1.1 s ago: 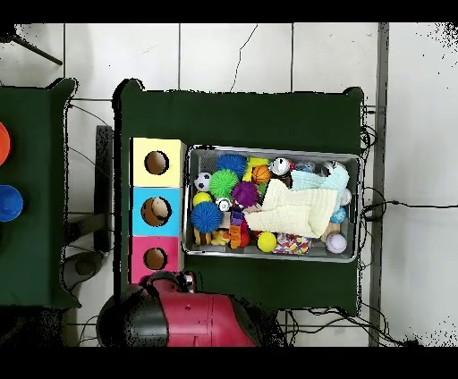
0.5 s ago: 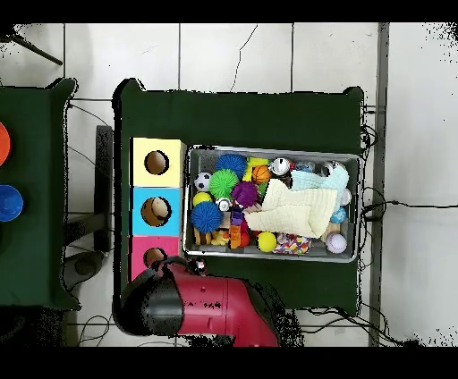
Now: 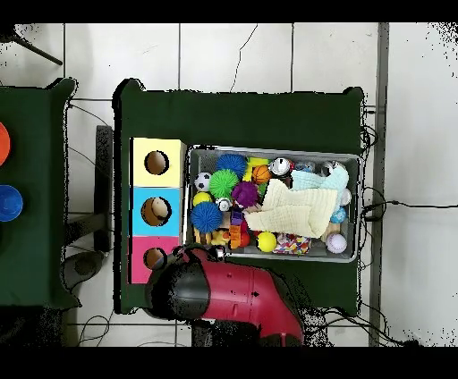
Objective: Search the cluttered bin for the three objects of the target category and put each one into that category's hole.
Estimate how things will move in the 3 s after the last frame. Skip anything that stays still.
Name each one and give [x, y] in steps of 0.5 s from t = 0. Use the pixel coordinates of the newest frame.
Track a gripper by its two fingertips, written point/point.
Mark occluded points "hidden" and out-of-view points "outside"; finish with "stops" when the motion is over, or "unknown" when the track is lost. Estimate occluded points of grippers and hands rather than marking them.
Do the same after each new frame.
gripper: [202, 246]/[213, 246] [212, 242]/[229, 240] [227, 222]/[243, 220] [239, 207]/[256, 205] [250, 208]/[266, 206] [258, 216]/[273, 214] [272, 215]/[287, 214]

